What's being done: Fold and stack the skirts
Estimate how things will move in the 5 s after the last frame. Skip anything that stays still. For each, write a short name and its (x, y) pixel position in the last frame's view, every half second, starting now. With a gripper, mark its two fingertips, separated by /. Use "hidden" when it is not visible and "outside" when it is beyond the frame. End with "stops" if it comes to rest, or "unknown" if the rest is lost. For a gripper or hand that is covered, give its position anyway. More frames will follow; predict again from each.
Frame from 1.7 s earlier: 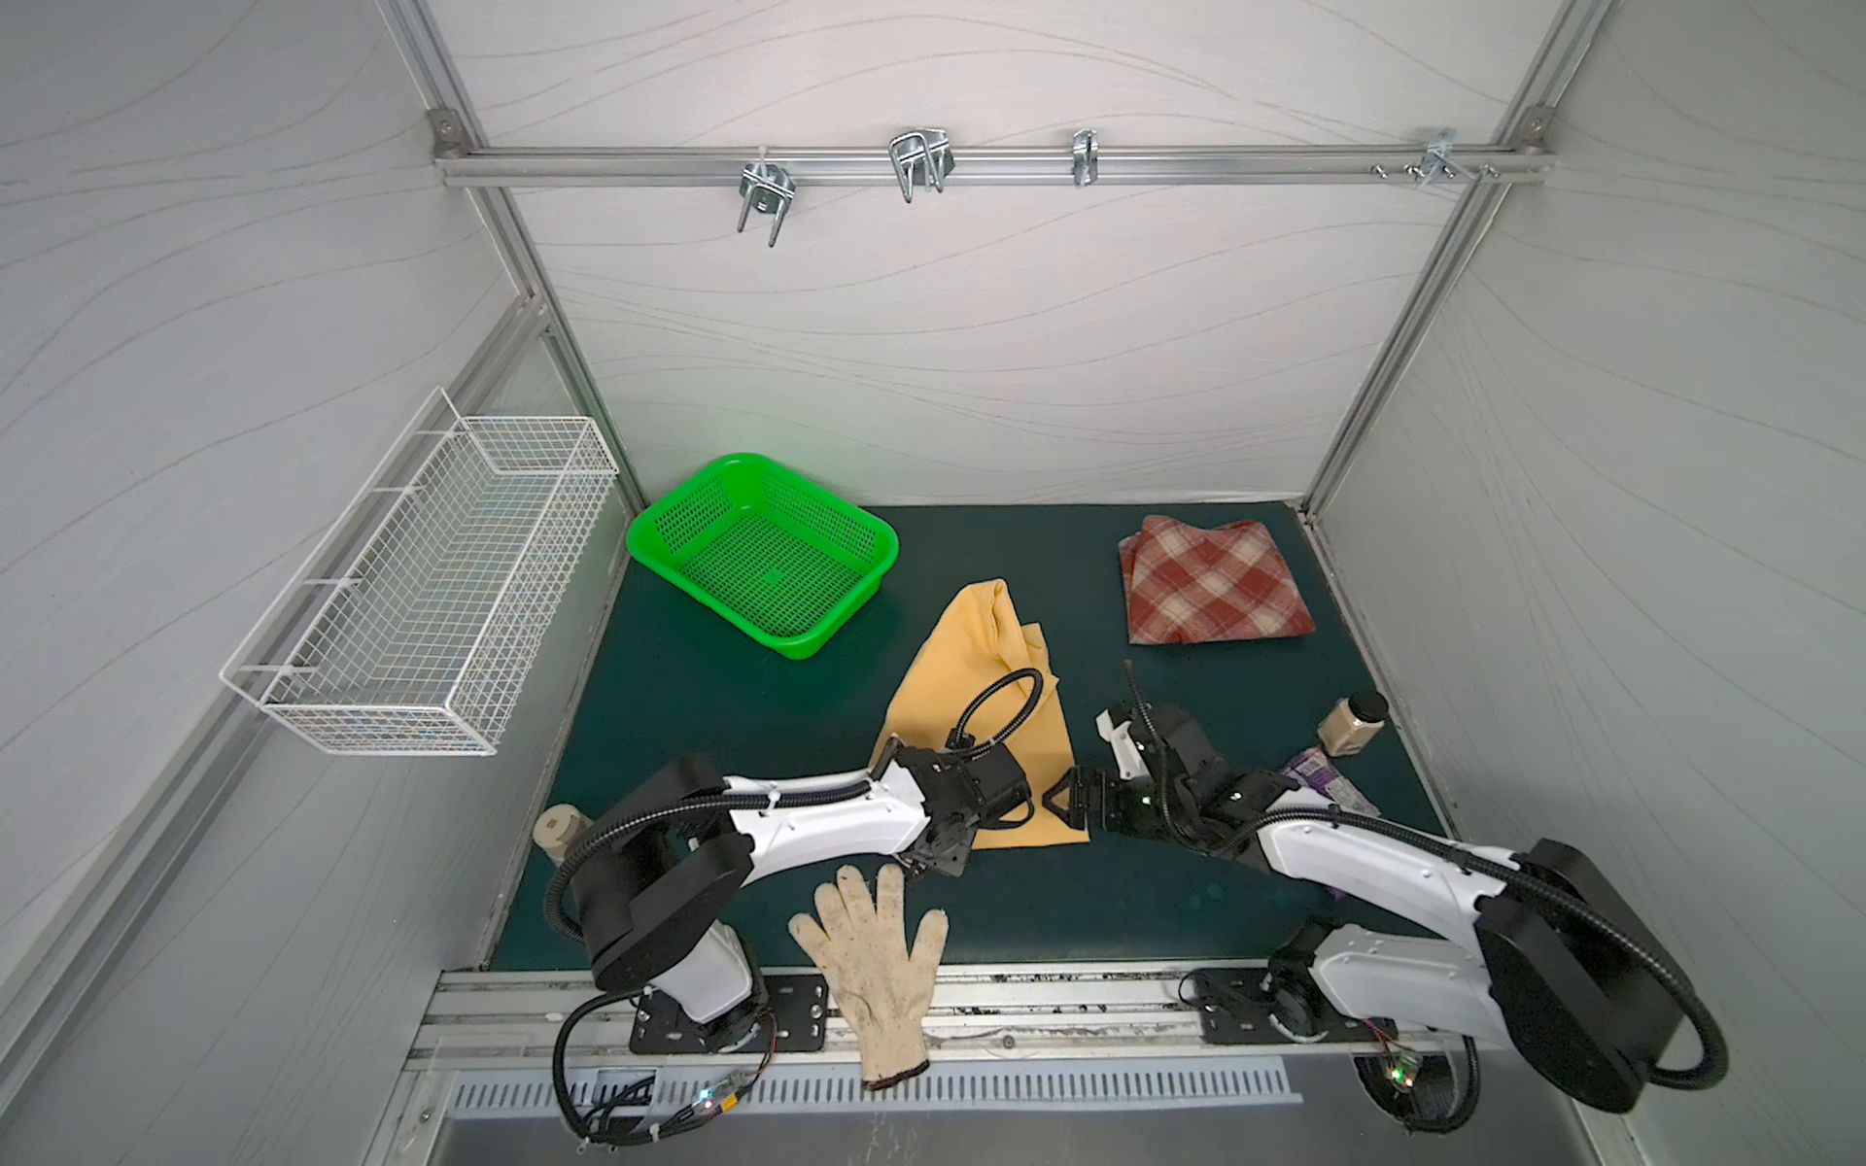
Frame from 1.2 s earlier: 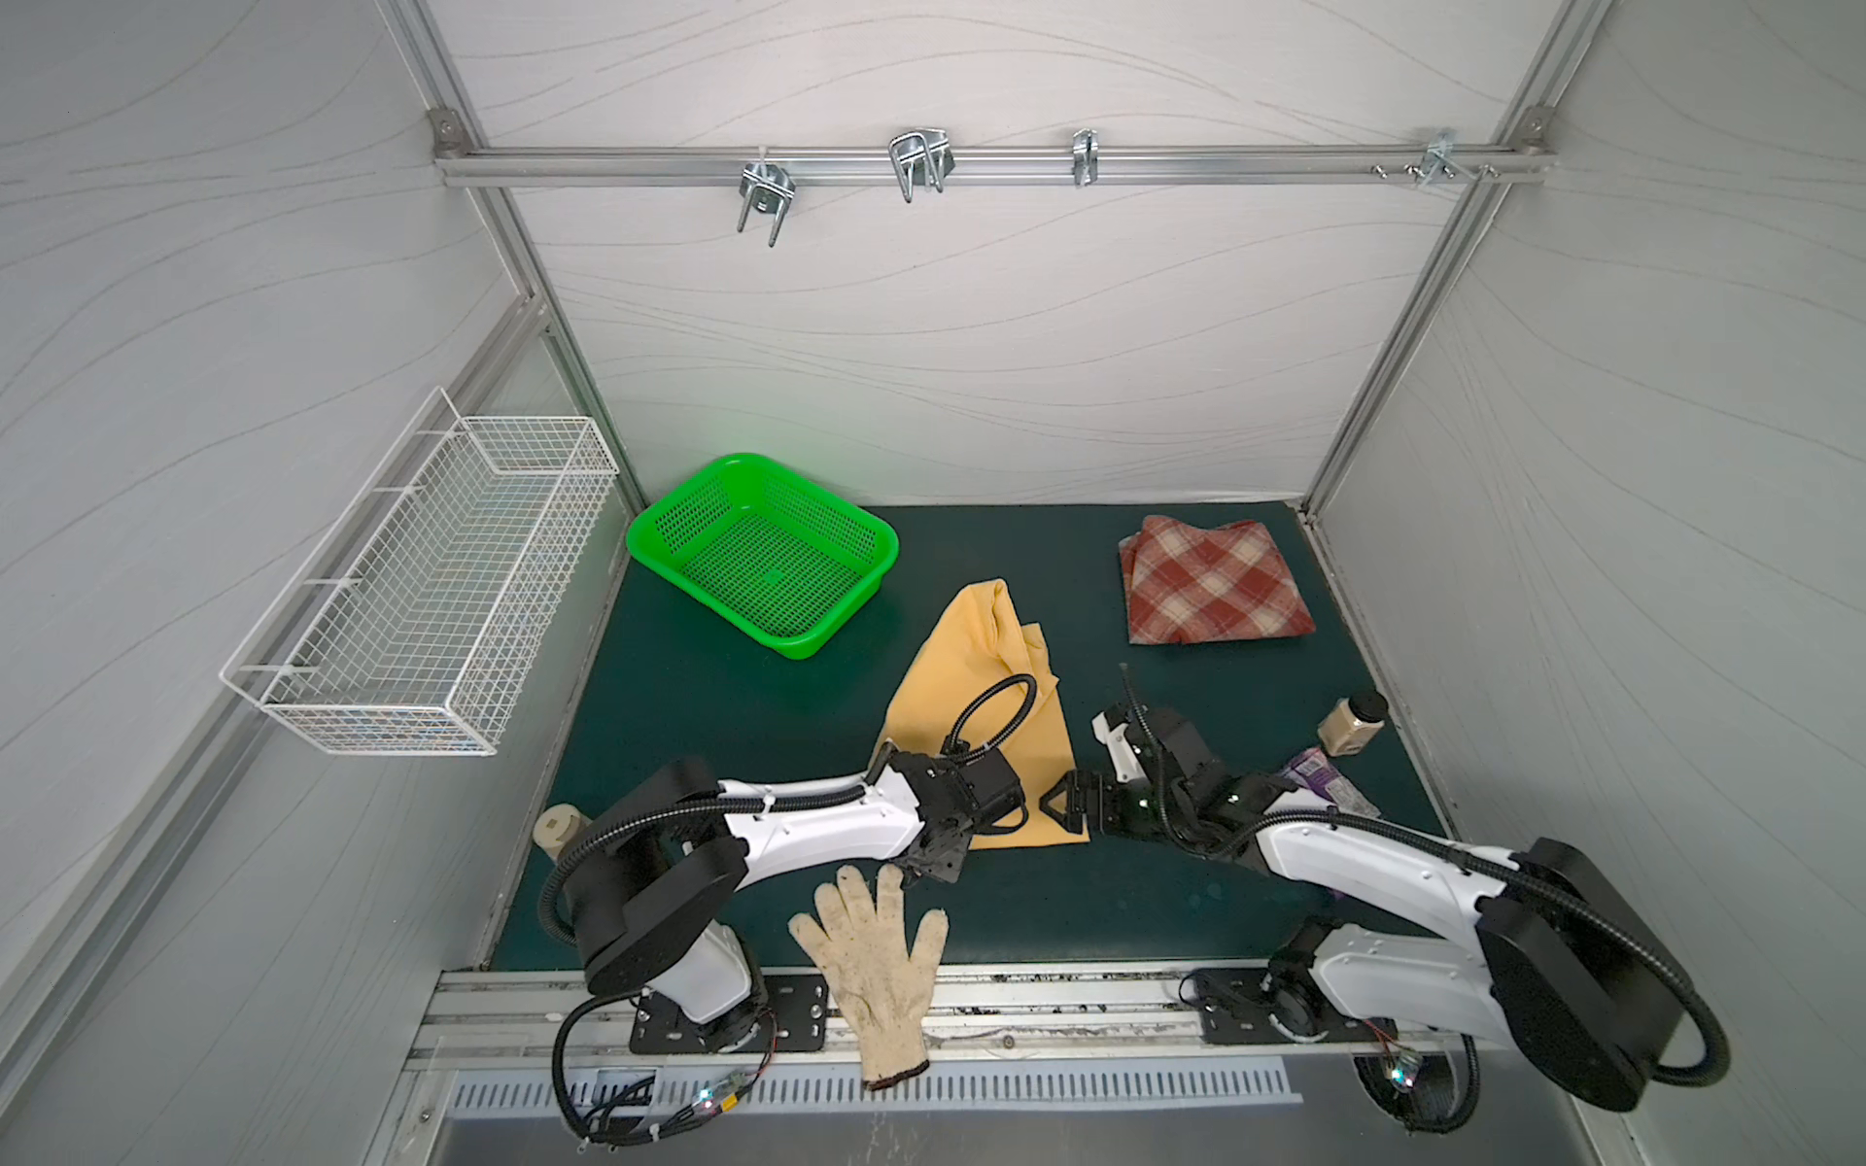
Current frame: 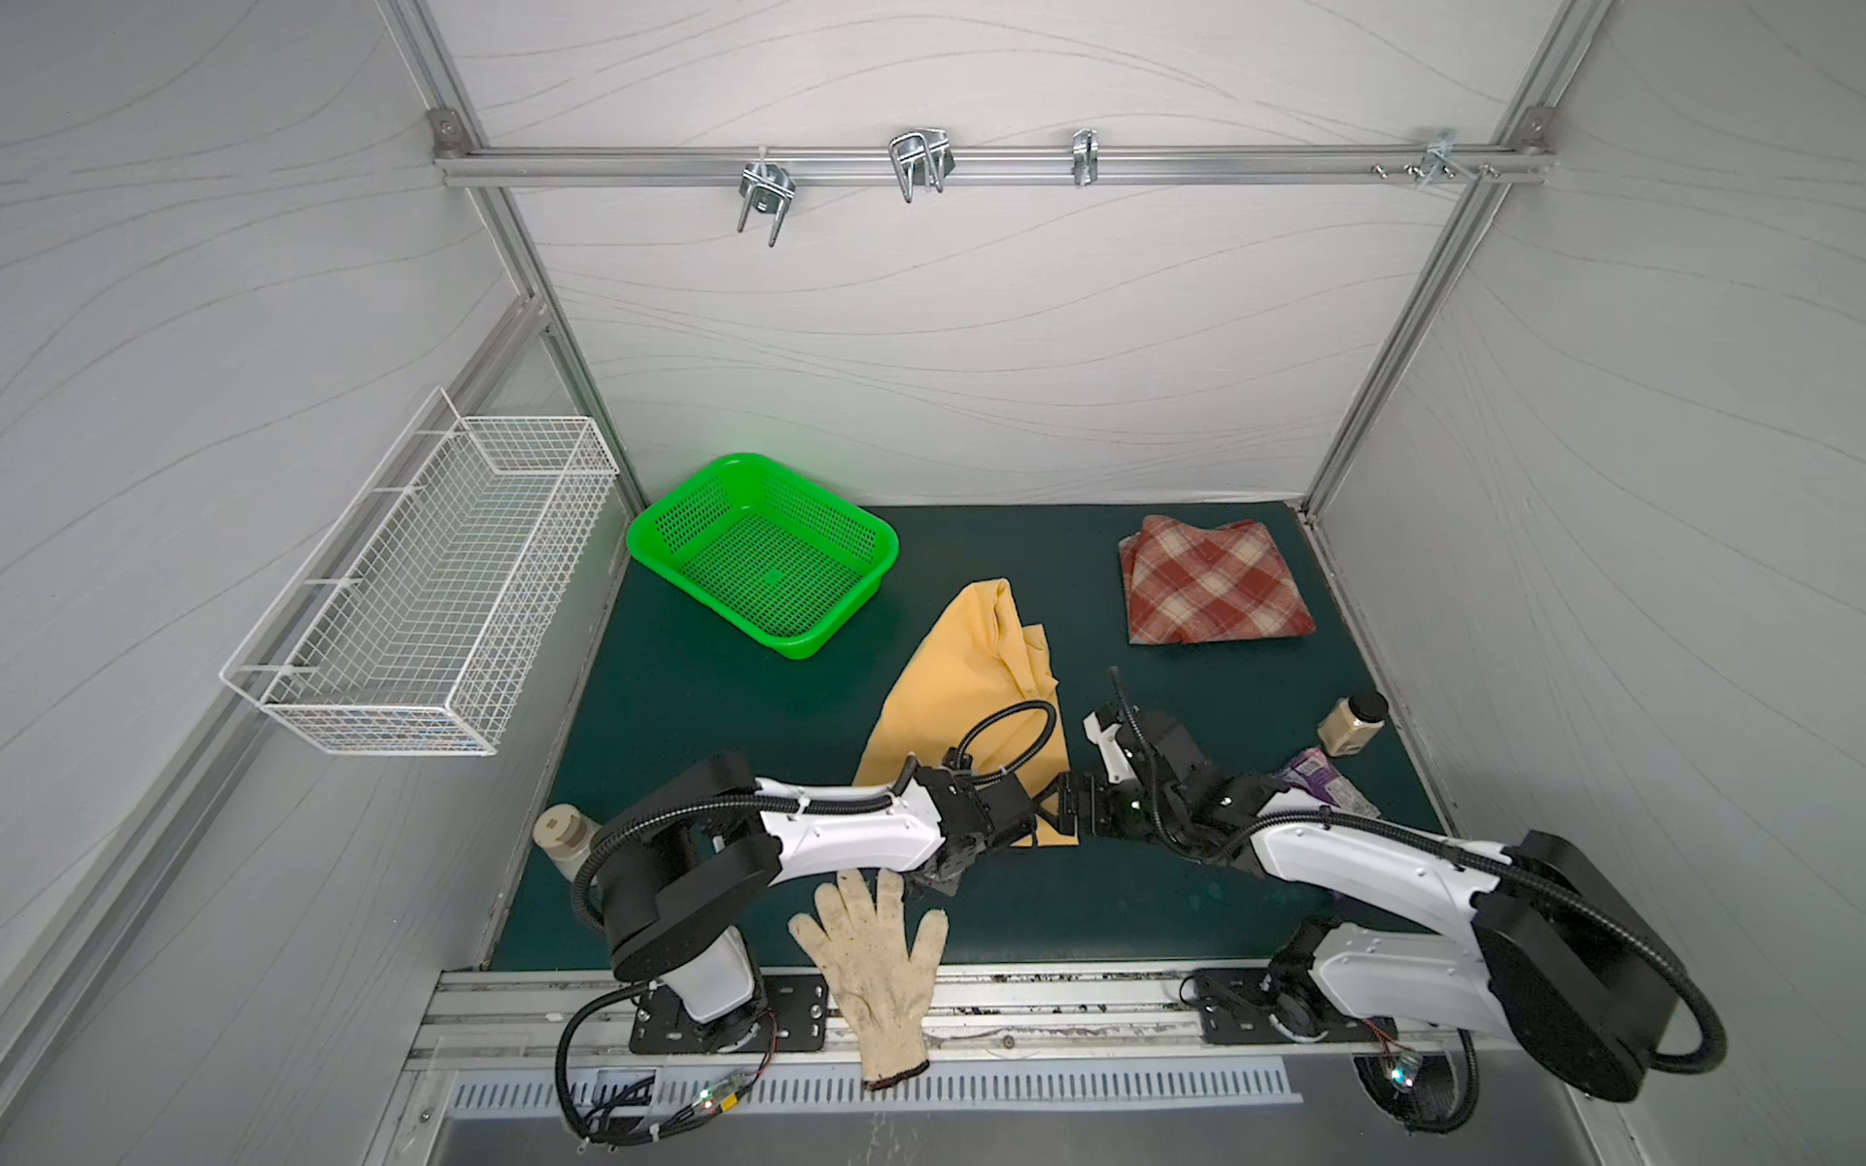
yellow skirt: (971, 737) (967, 737) (963, 737) (960, 737) (966, 740) (1009, 753) (1023, 758) stops
robot's left gripper: (909, 848)/(910, 849) (900, 797)/(902, 797) (857, 751)/(858, 751) (822, 750)/(823, 749) (810, 741)/(818, 737) (785, 743)/(820, 723) (934, 700)/(1004, 705) (1049, 715)/(1114, 741) (1079, 708)/(1133, 732) (1068, 712)/(1112, 731) (1073, 717)/(1101, 730)
robot's right gripper: (1033, 806)/(1088, 812) (1012, 786)/(1066, 792) (979, 781)/(1031, 788) (983, 766)/(1030, 782) (1014, 759)/(1062, 780) (1071, 765)/(1127, 790) (1123, 666)/(1175, 688) (1232, 650)/(1263, 700) stops

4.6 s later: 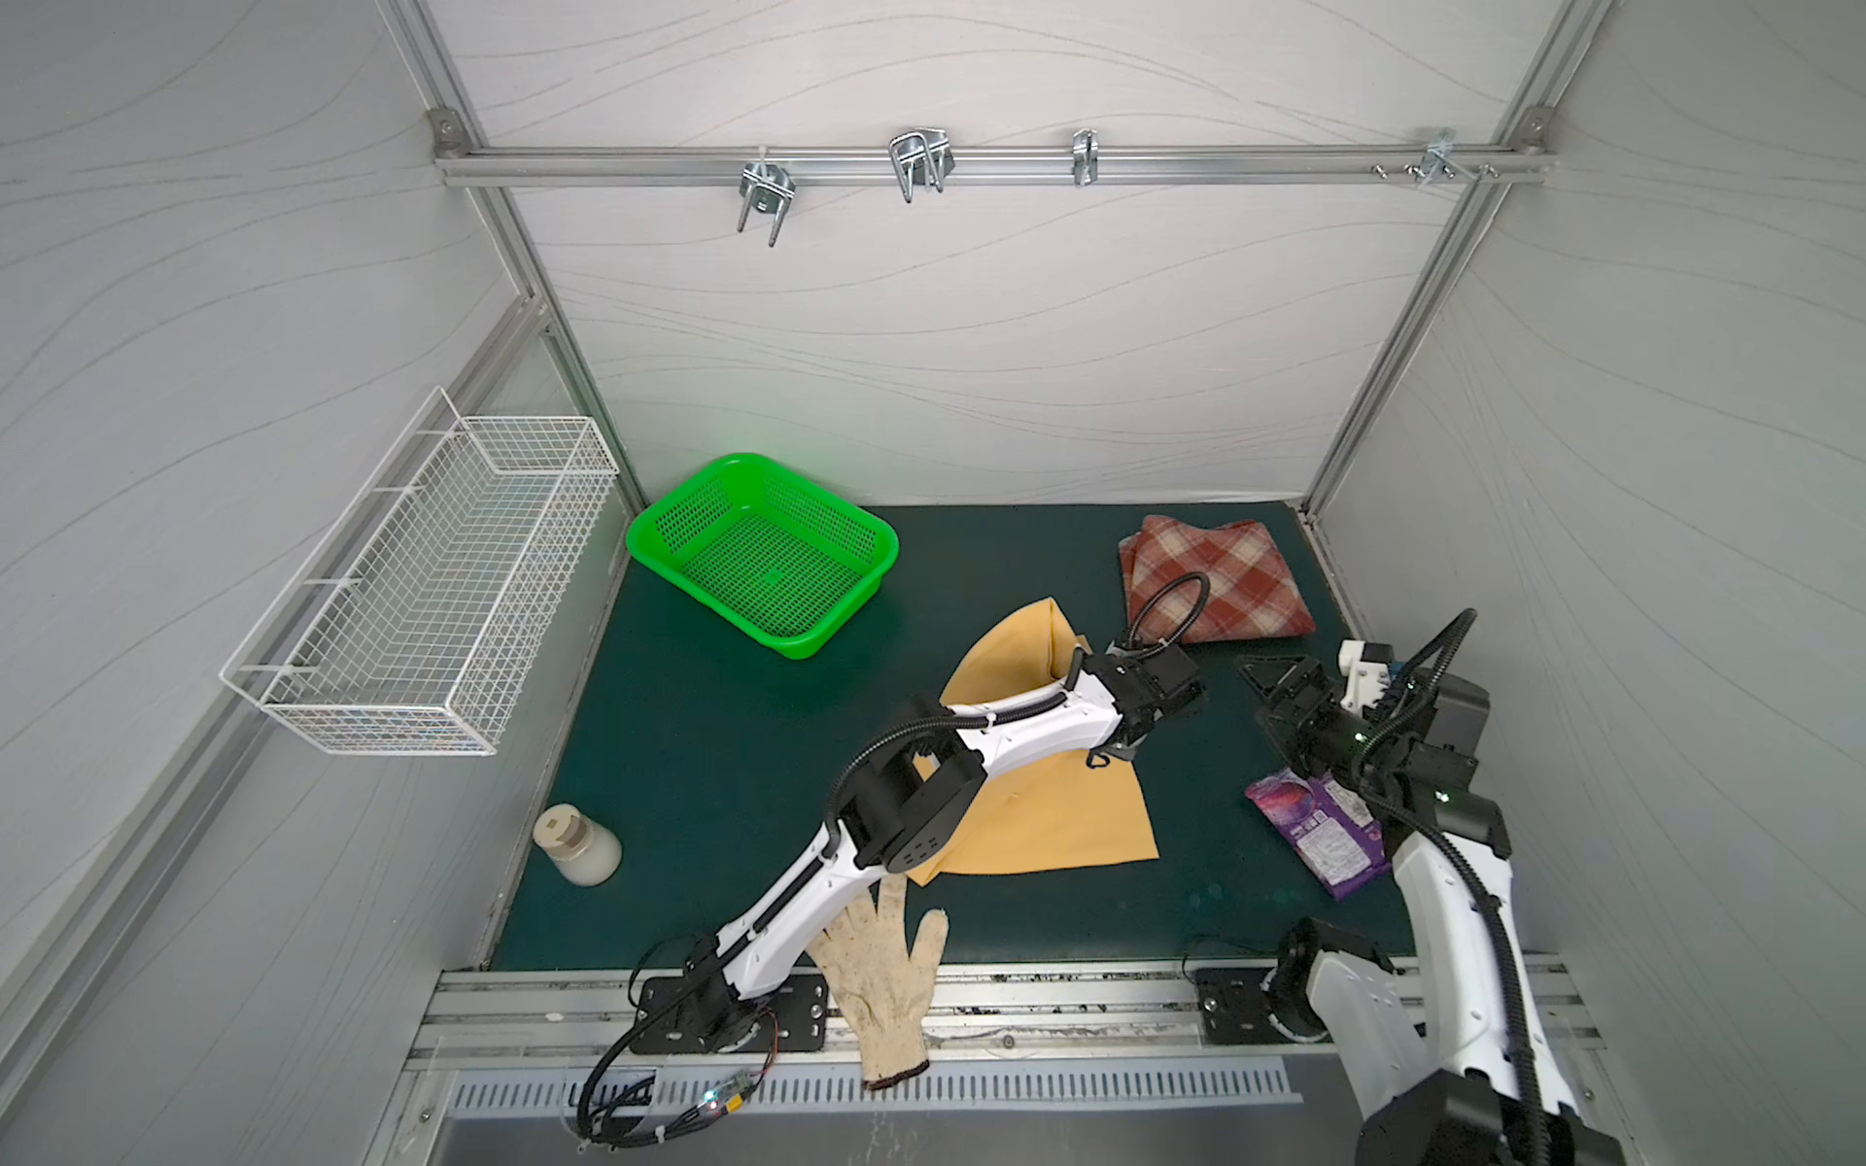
robot's left gripper: (1070, 711)/(1110, 728) (1077, 719)/(1096, 728) (1082, 719)/(1084, 720) (1050, 693)/(1086, 703) (1094, 718)/(1126, 730) (1079, 722)/(1104, 733) (1084, 719)/(1096, 725) (1078, 723)/(1080, 723) (1022, 652)/(1024, 652) (930, 645)/(932, 645) (877, 635)/(878, 634)
robot's right gripper: (1237, 662)/(1256, 711) (1237, 662)/(1256, 711) (1233, 667)/(1251, 715) (1206, 673)/(1229, 718) (1208, 674)/(1232, 719) (1208, 674)/(1232, 719) (1207, 675)/(1232, 719) (1205, 673)/(1228, 717) (1146, 684)/(1177, 718) (1071, 665)/(1112, 688) (1013, 720)/(1062, 736)

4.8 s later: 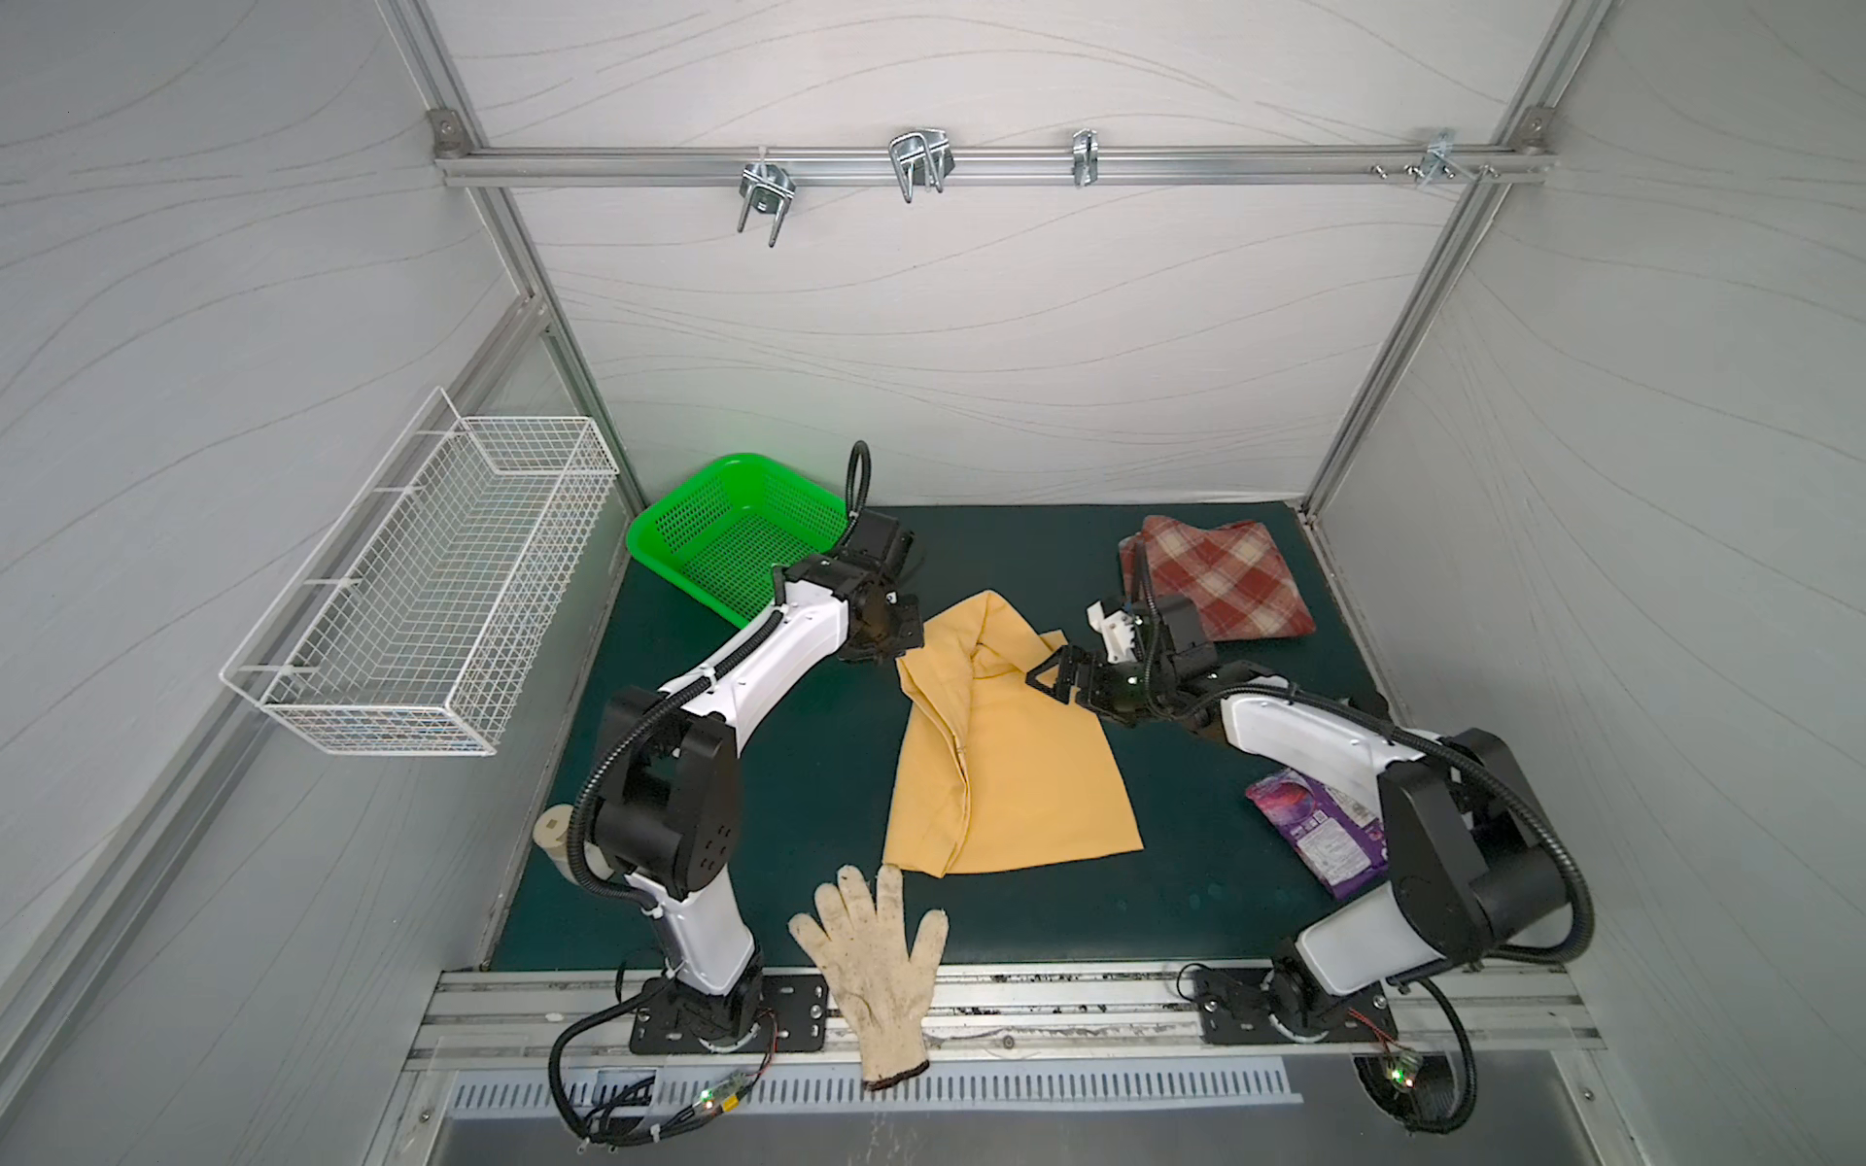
robot's left gripper: (894, 642)/(896, 641) (871, 613)/(873, 613) (872, 573)/(874, 572) (853, 581)/(910, 577) (882, 721)/(948, 701) (884, 767)/(945, 743) (892, 768)/(951, 743) stops
robot's right gripper: (1026, 680)/(1072, 699) (1014, 738)/(1066, 754) (1056, 749)/(1107, 773) (1082, 753)/(1136, 777) (1038, 713)/(1096, 731) (1020, 696)/(1069, 706) (1033, 705)/(1080, 702) (1031, 707)/(1075, 686) (1050, 711)/(1070, 699) (1064, 698)/(1067, 696) (1049, 607)/(1053, 605)

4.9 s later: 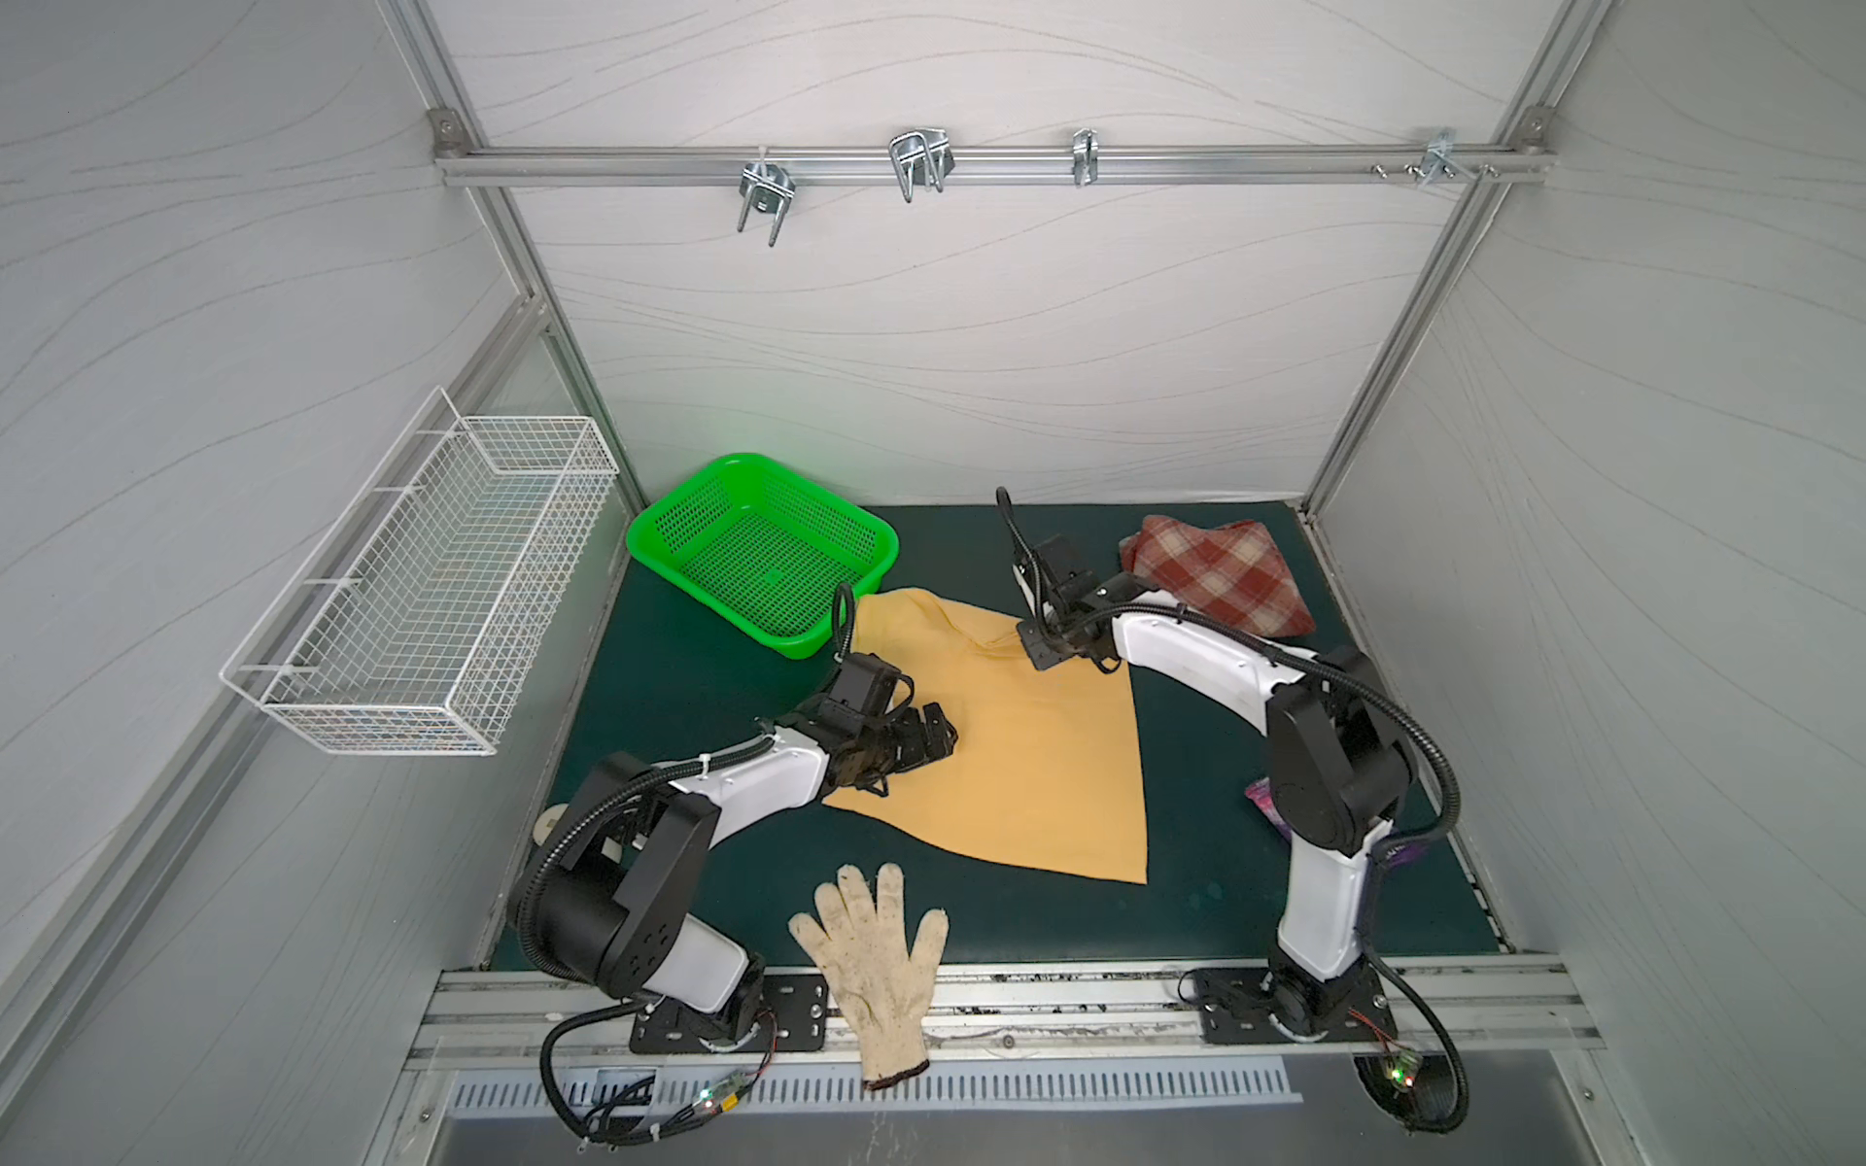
robot's left gripper: (895, 759)/(953, 735) (903, 752)/(959, 730) (902, 750)/(959, 729) (847, 765)/(911, 738) (790, 848)/(847, 807) (808, 817)/(849, 785) (822, 805)/(834, 795) (809, 770)/(811, 768) (806, 706)/(807, 705) stops
robot's right gripper: (1048, 634)/(1051, 632) (1083, 609)/(1089, 608) (1082, 592)/(1128, 586) (1062, 578)/(1130, 570) (1044, 729)/(1111, 703) (1050, 771)/(1117, 743) (1047, 778)/(1113, 749) (1031, 827)/(1093, 782) (1015, 905)/(1055, 849) (999, 945)/(1031, 889) (1007, 955)/(1037, 904)

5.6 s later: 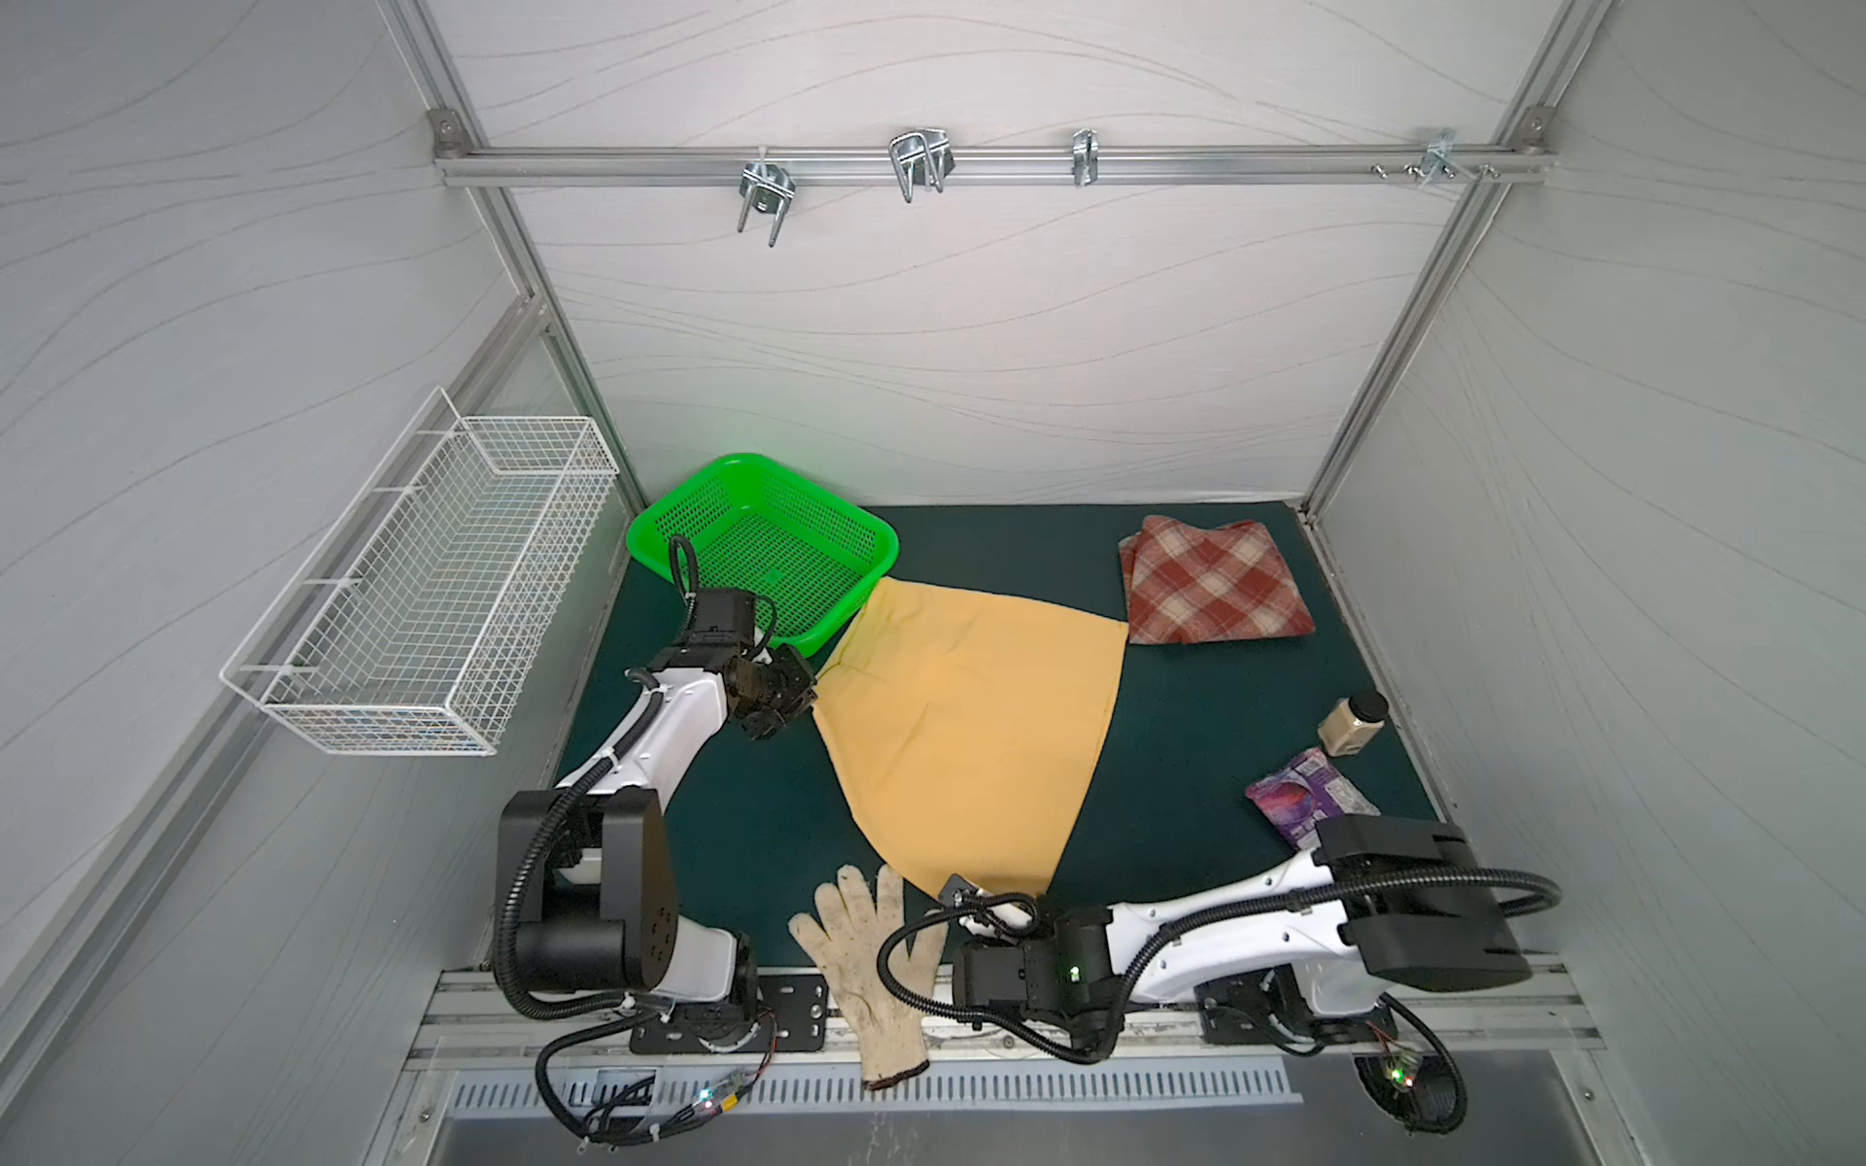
robot's right gripper: (1006, 942)/(1024, 914) (1011, 921)/(1022, 906) (1010, 934)/(1015, 926) (982, 963)/(1011, 921) (971, 976)/(1001, 926) (955, 978)/(978, 940) (955, 970)/(970, 948) (955, 968)/(971, 947) (954, 964)/(970, 942) (966, 927)/(978, 911) (961, 931)/(963, 929)

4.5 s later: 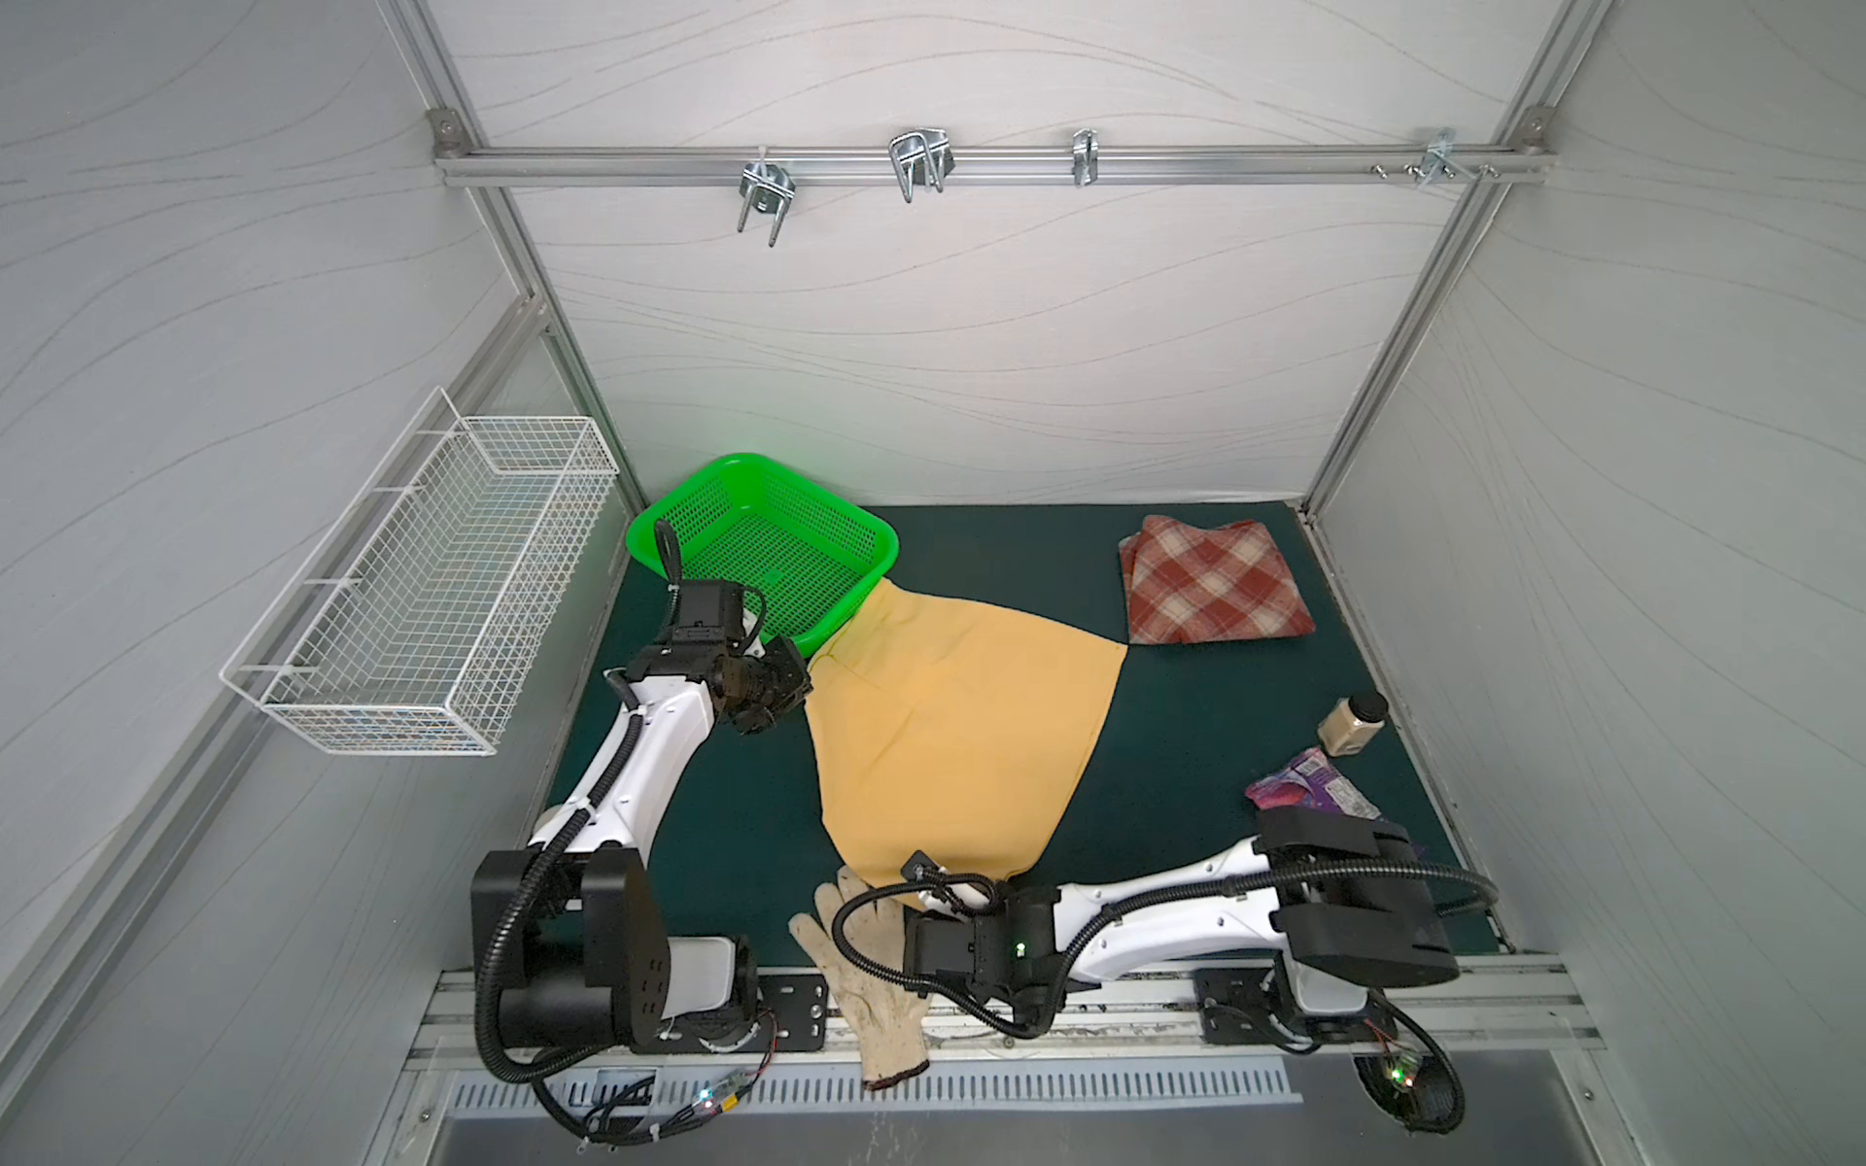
yellow skirt: (951, 737) (951, 737) (951, 749) (945, 735) (960, 732) (985, 718) (1017, 705) (1012, 693) stops
robot's left gripper: (807, 688)/(808, 687) (807, 688)/(808, 687) (802, 674)/(803, 673) (801, 625)/(803, 624) (840, 606)/(841, 604) (874, 576)/(875, 575) (935, 569)/(936, 568) (929, 565)/(930, 564) (919, 571)/(941, 554) (923, 575)/(957, 550) (914, 620)/(952, 595)
robot's right gripper: (966, 927)/(978, 911) (961, 931)/(963, 929) (944, 942)/(945, 940) (985, 873)/(986, 871) (1047, 779)/(1049, 779) (1107, 751)/(1108, 751) (1135, 743)/(1136, 743) (1141, 705)/(1143, 705) (1140, 692)/(1141, 692) (1150, 686)/(1152, 686) (1144, 670)/(1174, 687)

